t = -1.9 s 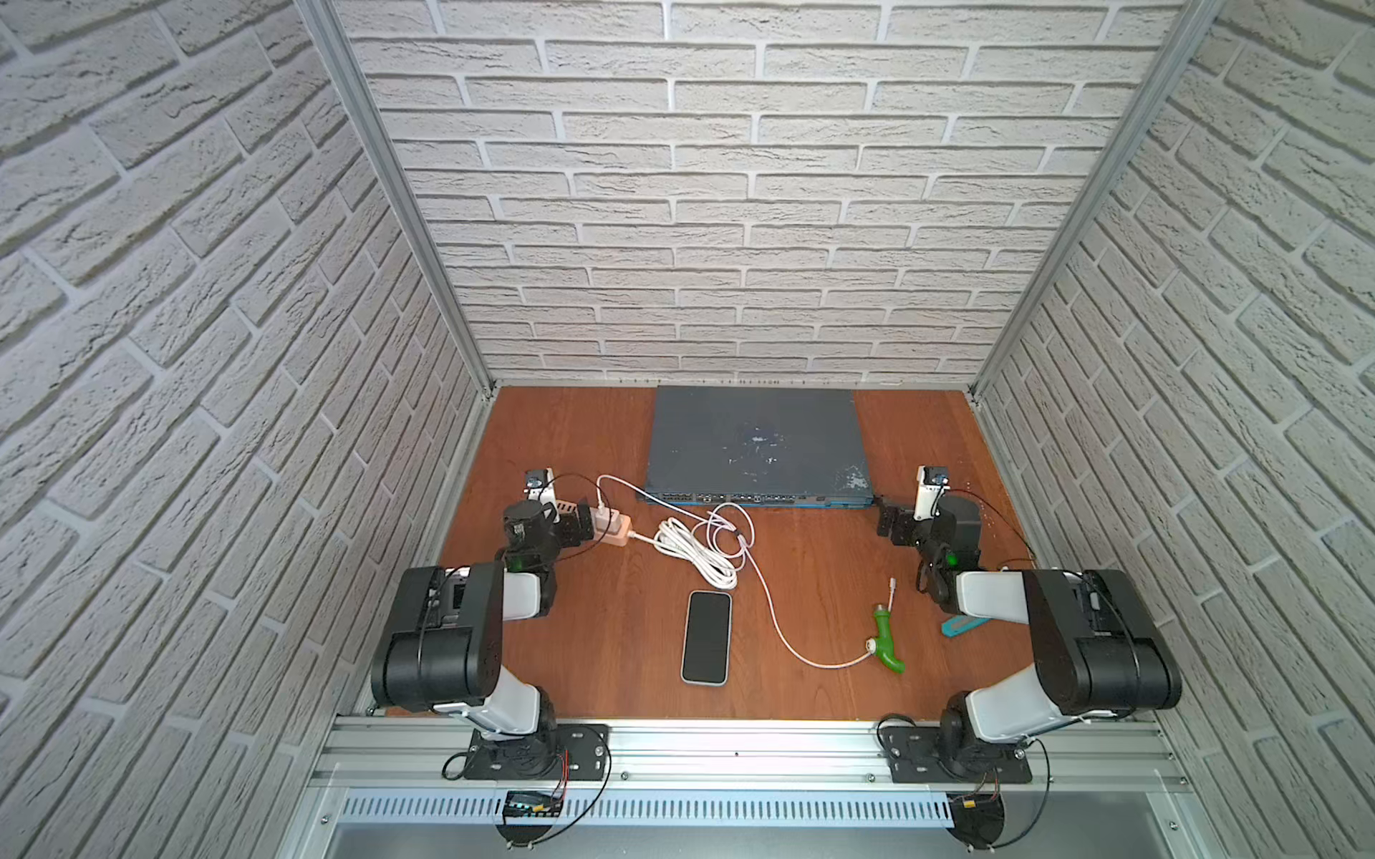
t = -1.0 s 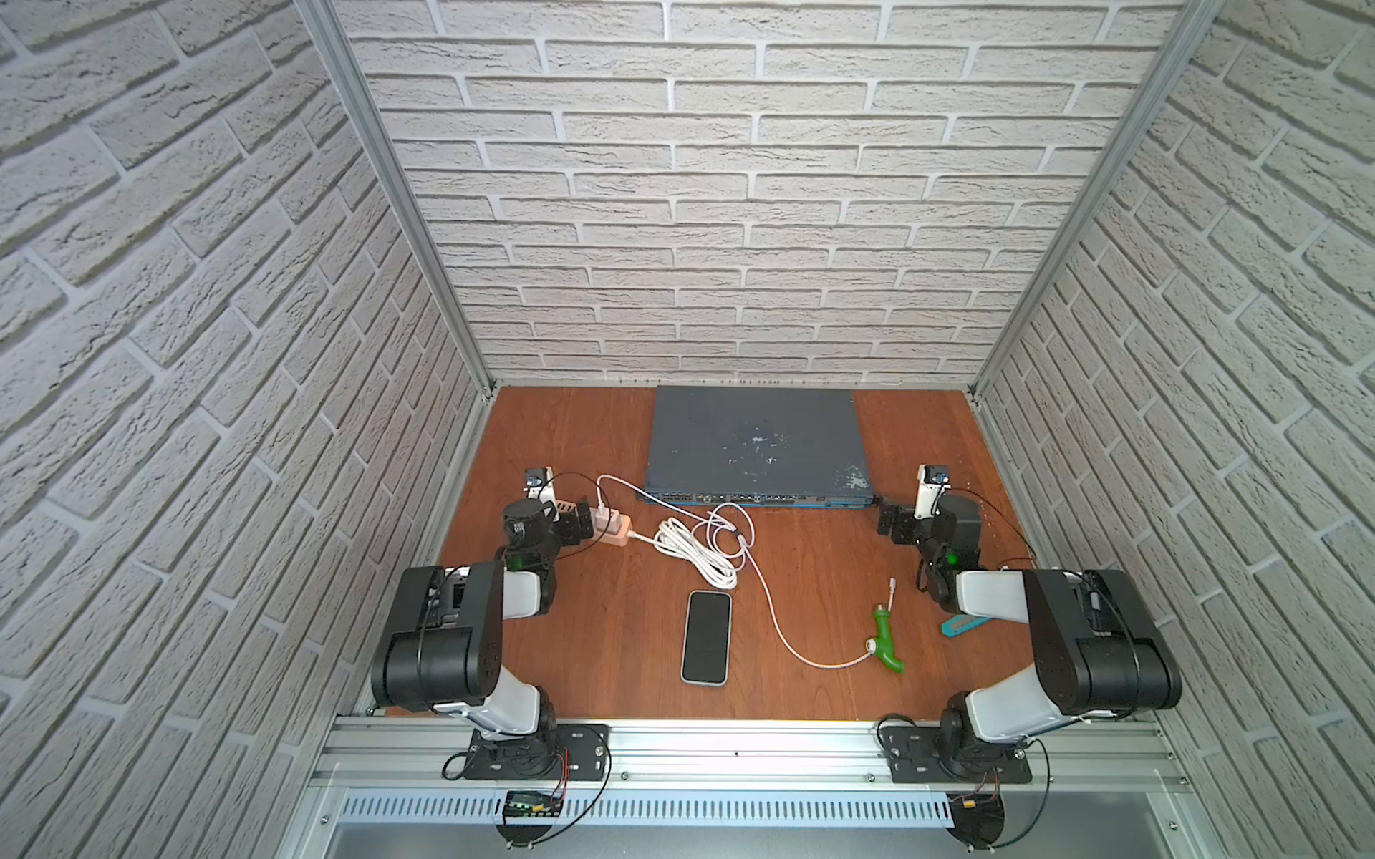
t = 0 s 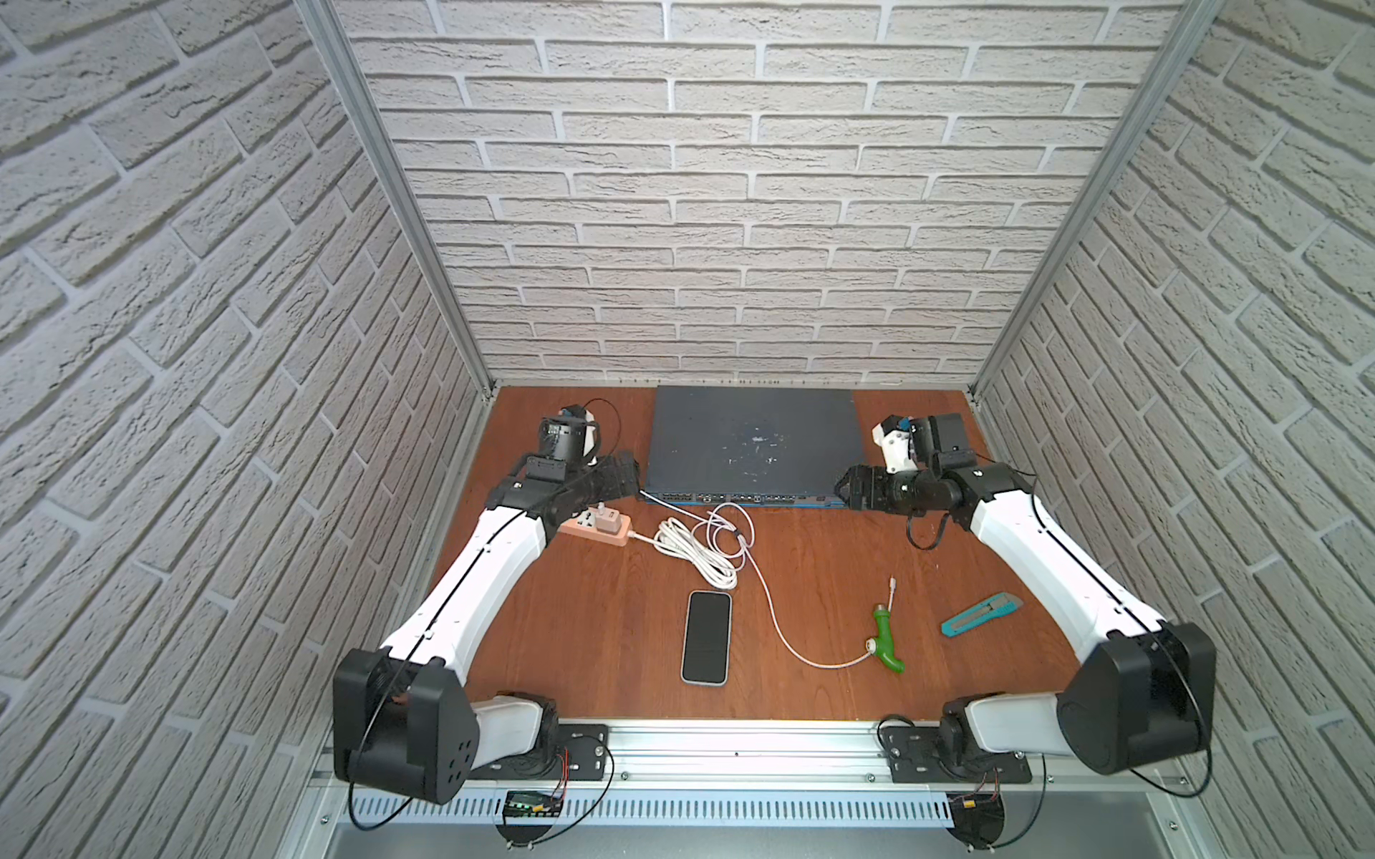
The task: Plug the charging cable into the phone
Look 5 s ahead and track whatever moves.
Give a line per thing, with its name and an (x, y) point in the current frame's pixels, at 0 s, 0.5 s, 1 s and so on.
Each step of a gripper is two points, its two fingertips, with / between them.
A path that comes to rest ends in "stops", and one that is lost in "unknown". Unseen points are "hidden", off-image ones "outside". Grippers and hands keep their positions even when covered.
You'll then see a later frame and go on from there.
green plastic faucet: (885, 640) (885, 640) (885, 640) (885, 640) (885, 640) (880, 636) (879, 597) (914, 543) (933, 533) stops
left gripper: (636, 490)/(634, 460) (690, 550)/(696, 518) (699, 567)/(708, 533) (702, 574)/(713, 540) (702, 576)/(712, 542) (699, 579)/(710, 544) (697, 576)/(707, 542) (689, 568)/(696, 535) (672, 574)/(669, 536) (665, 577)/(662, 540) (684, 588)/(687, 548)
right gripper: (838, 500)/(842, 472) (825, 593)/(823, 560) (853, 625)/(877, 617) (862, 635)/(902, 639) (863, 630)/(902, 636) (866, 625)/(892, 630) (871, 587)/(893, 591) (907, 530)/(927, 538) (925, 518)/(946, 531) (923, 511)/(958, 534) (862, 531)/(895, 540)

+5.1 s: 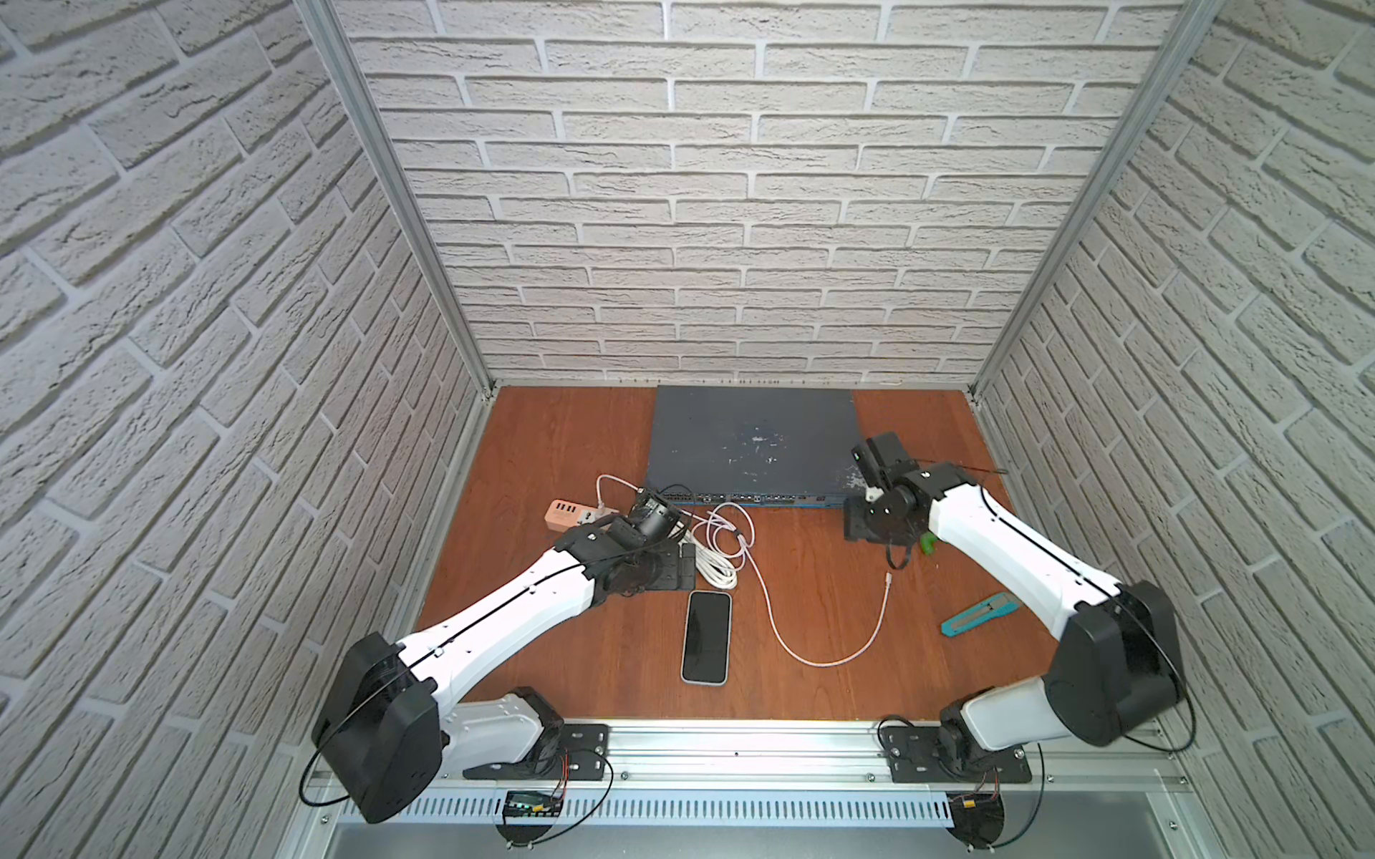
white charging cable: (752, 565) (752, 565) (752, 565) (750, 563) (740, 558) (727, 556) stops
left gripper: (690, 591)/(694, 550) (725, 571)/(733, 535) (730, 569)/(739, 536) (723, 566)/(731, 531) (717, 554)/(723, 524) (732, 531)/(734, 508) (744, 527)/(744, 506) (744, 524)/(744, 504) (739, 522)/(740, 501) (742, 526)/(745, 504) (749, 532)/(756, 509)
right gripper: (846, 537)/(879, 541) (880, 592)/(911, 603) (873, 603)/(896, 611) (864, 598)/(874, 600) (827, 576)/(831, 570) (780, 565)/(778, 555) (762, 553)/(759, 545) stops

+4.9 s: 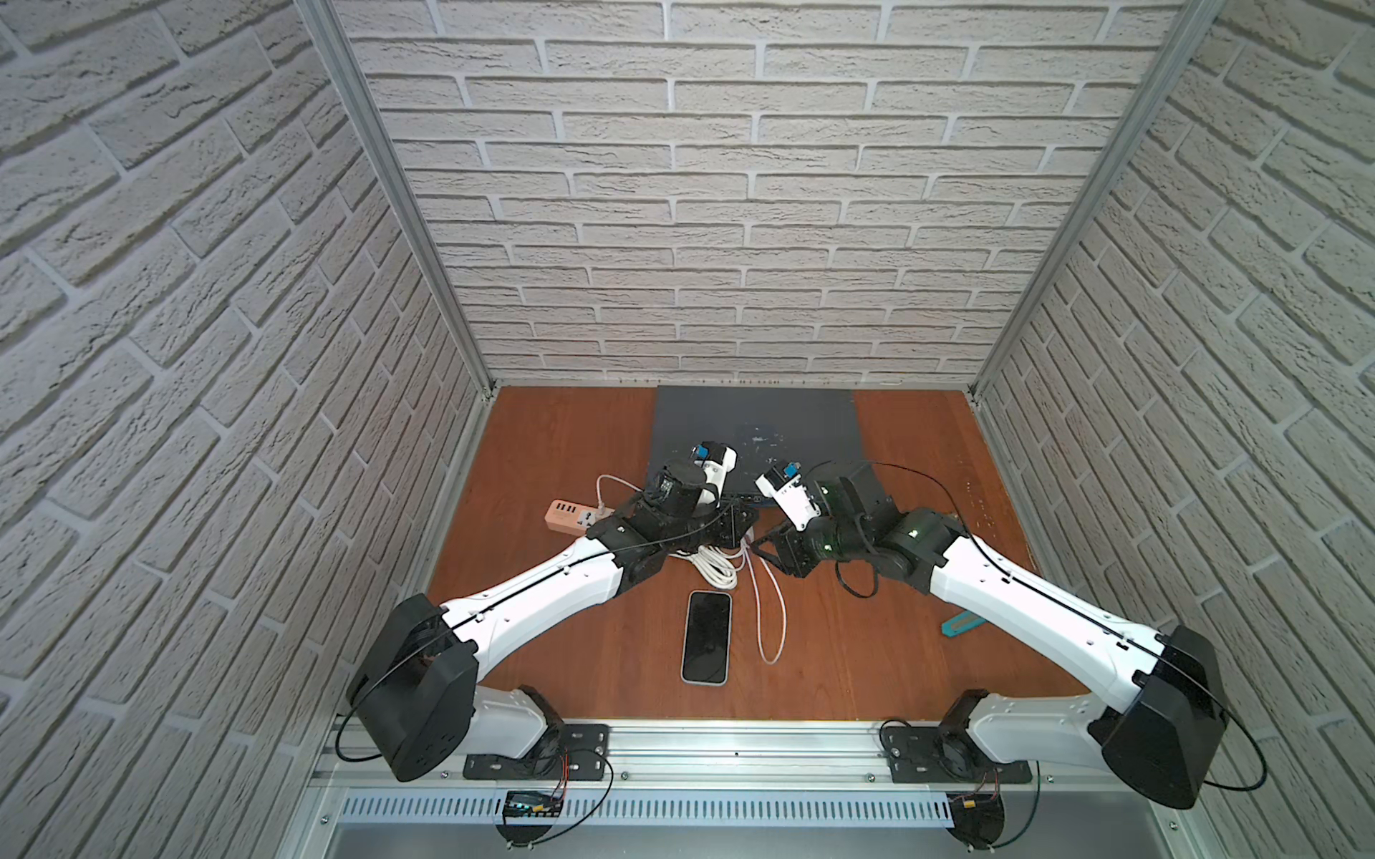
left gripper: (750, 533)/(756, 509) (748, 531)/(755, 507) (746, 528)/(750, 505) (742, 525)/(747, 503) (741, 518)/(743, 496) (720, 527)/(724, 502) (694, 552)/(698, 522) (687, 580)/(711, 565) (681, 597)/(728, 595) (675, 607)/(741, 615) (668, 608)/(748, 620)
right gripper: (756, 552)/(754, 543) (753, 545)/(751, 537) (748, 541)/(746, 533) (749, 541)/(747, 533) (754, 543)/(752, 535) (779, 538)/(777, 529) (799, 535)/(797, 526) (808, 530)/(806, 522) (819, 535)/(816, 526) (827, 537)/(825, 528) (829, 537)/(827, 529)

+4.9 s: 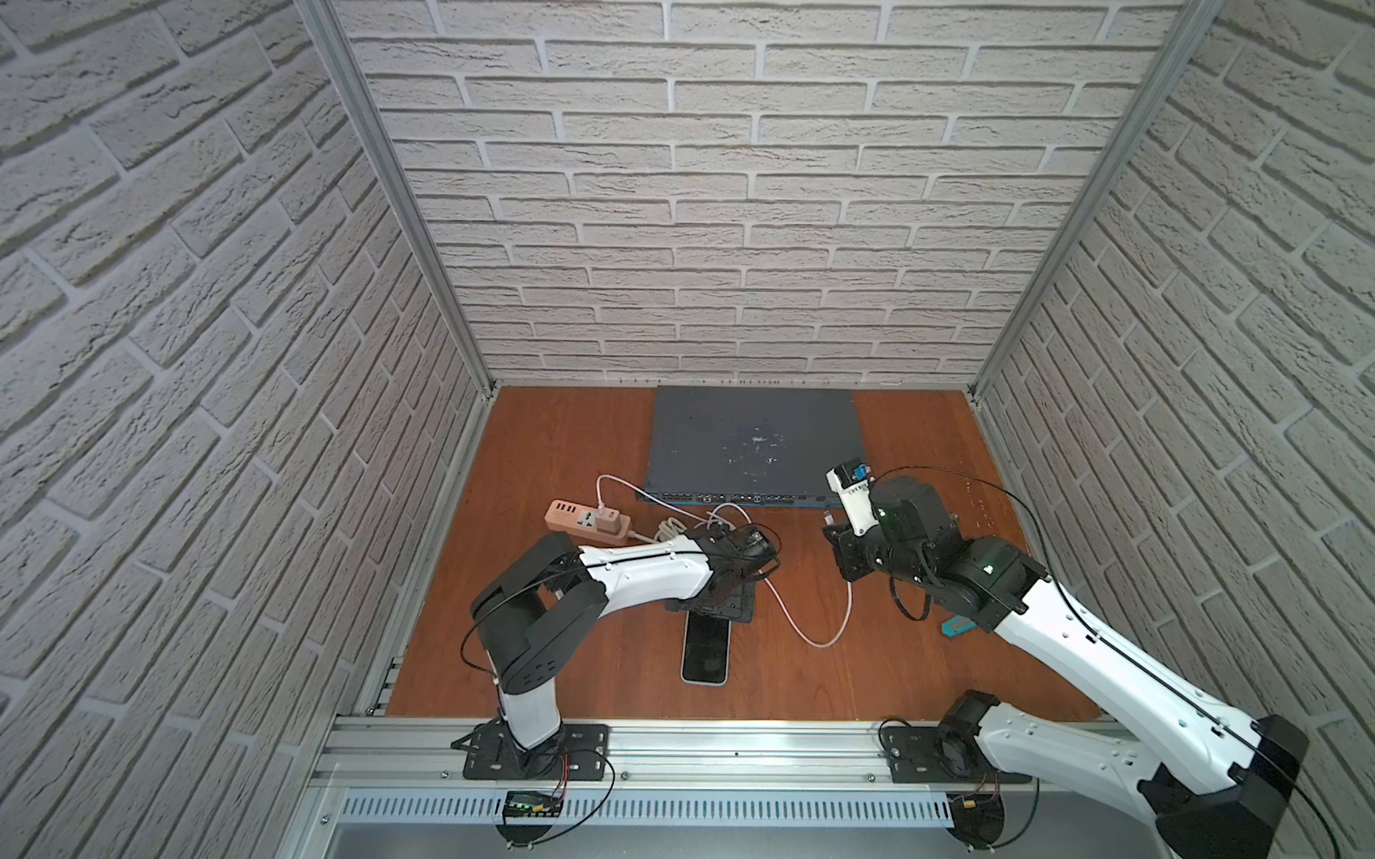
black smartphone: (707, 638) (707, 638) (707, 638) (707, 638) (707, 638) (705, 639) (701, 628) (695, 594) (687, 565) (671, 568) (655, 571)
left gripper: (668, 608)/(748, 621) (668, 610)/(748, 618) (668, 610)/(748, 618) (667, 611)/(747, 618) (666, 615)/(746, 622) (669, 624)/(741, 629) (672, 614)/(732, 615) (664, 585)/(722, 576) (652, 564)/(707, 541) (635, 573)/(684, 541) (619, 582)/(662, 541)
right gripper: (829, 537)/(827, 528) (829, 539)/(827, 530) (829, 539)/(827, 530) (829, 539)/(827, 530) (830, 540)/(828, 532) (831, 543)/(829, 535) (830, 545)/(828, 536) (823, 547)/(821, 538) (807, 552)/(805, 543) (770, 584)/(771, 575) (733, 616)/(737, 608)

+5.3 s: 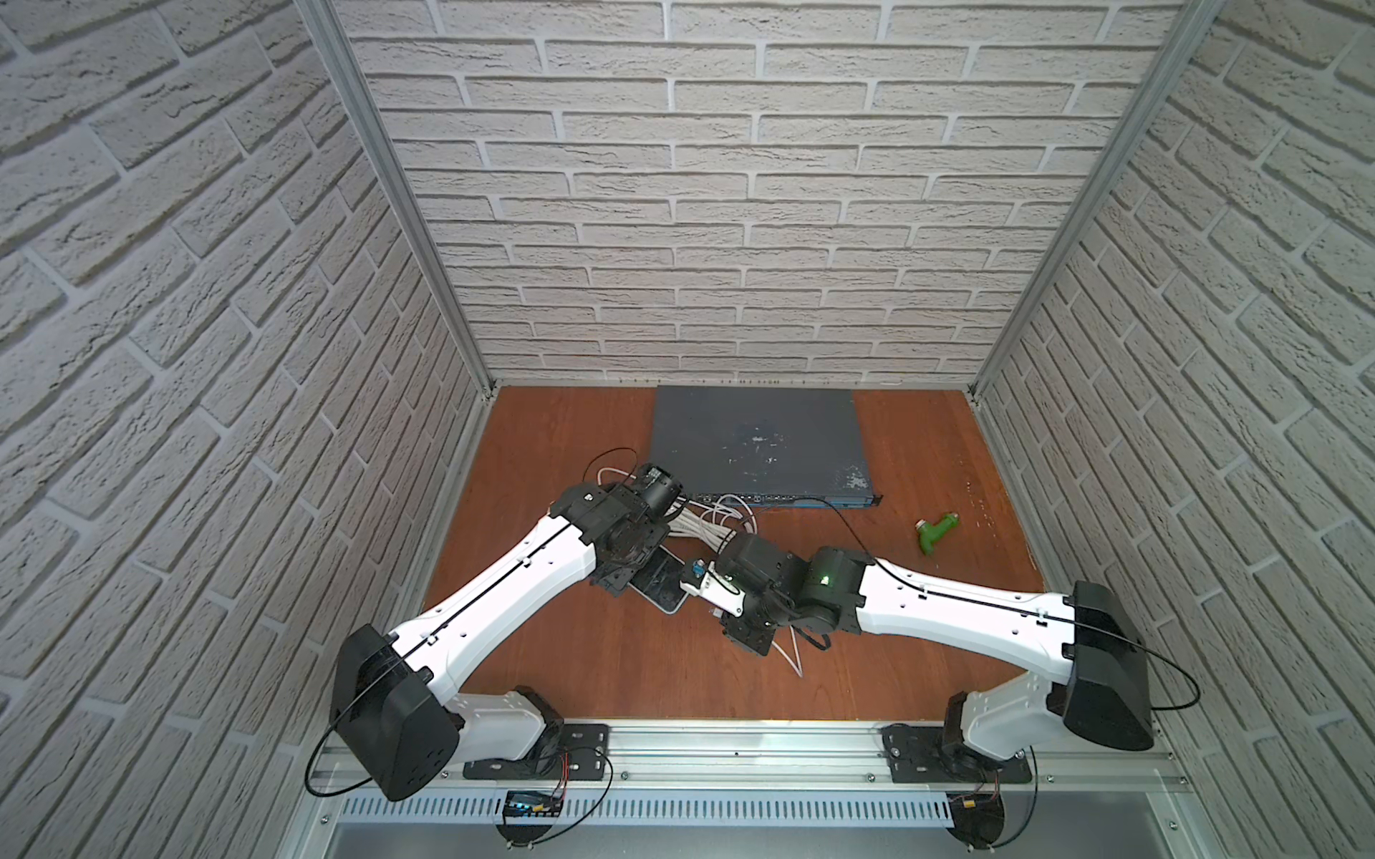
black smartphone: (653, 573) (647, 587) (648, 612) (664, 617) stops
left gripper: (617, 586)/(657, 543) (613, 601)/(651, 557) (618, 629)/(651, 585) (636, 632)/(668, 591) (640, 634)/(672, 591) (637, 633)/(670, 590) (636, 631)/(668, 588) stops
right gripper: (720, 625)/(724, 616) (708, 632)/(712, 623) (725, 643)/(729, 634) (733, 644)/(737, 635) (737, 642)/(741, 634) (737, 642)/(741, 634) (735, 643)/(740, 634) (730, 647)/(735, 639) (725, 654)/(729, 645) (718, 657)/(723, 648) (714, 655)/(718, 647)

